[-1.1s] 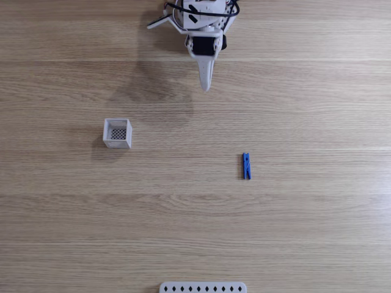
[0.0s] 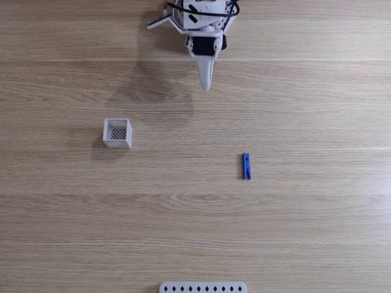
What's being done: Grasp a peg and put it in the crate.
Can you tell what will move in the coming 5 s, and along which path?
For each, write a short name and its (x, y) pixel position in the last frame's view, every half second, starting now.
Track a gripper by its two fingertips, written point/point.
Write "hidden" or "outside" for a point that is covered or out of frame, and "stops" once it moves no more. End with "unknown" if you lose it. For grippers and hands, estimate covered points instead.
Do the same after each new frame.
blue clothes peg: (247, 166) (247, 166) (247, 166) (247, 166) (247, 166) (247, 166) (243, 169) (213, 168) (162, 151) (126, 133) (113, 129)
gripper: (208, 89)/(208, 89) (207, 85)/(207, 85) (203, 115)/(203, 115) (224, 142)/(224, 142) (231, 159)/(247, 157) (235, 160)/(250, 158) (243, 158)/(245, 158) (221, 170)/(225, 170) (141, 131)/(143, 132) (121, 120)/(123, 122) (118, 126)/(127, 131)

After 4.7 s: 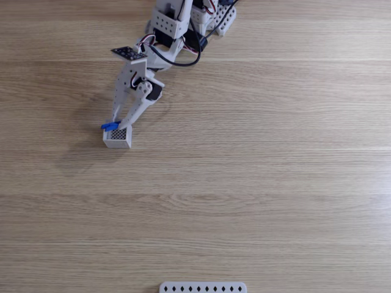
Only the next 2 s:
blue clothes peg: (111, 126) (113, 131) (115, 134) stops
gripper: (119, 124)/(121, 126) (118, 125)/(126, 130) (154, 134)/(154, 134) (197, 109)/(197, 109) (206, 92)/(206, 92)

